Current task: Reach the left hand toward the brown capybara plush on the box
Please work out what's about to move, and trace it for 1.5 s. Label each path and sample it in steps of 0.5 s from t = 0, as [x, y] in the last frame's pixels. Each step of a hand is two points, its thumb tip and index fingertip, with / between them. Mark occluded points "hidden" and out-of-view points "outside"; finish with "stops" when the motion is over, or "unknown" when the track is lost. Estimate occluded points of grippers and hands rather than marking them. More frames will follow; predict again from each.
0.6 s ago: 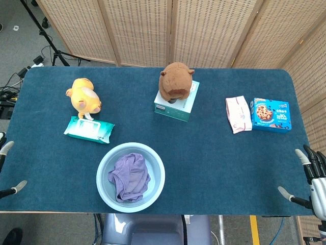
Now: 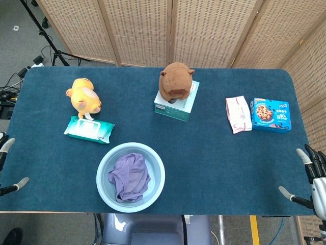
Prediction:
left robot hand: [28, 179]/[14, 139] [68, 145]/[65, 113] [123, 129]/[127, 99] [148, 121]/[155, 92]
right robot hand: [280, 187]/[298, 150] [280, 184]/[298, 147] [282, 180]/[300, 143] [288, 177]/[309, 141]

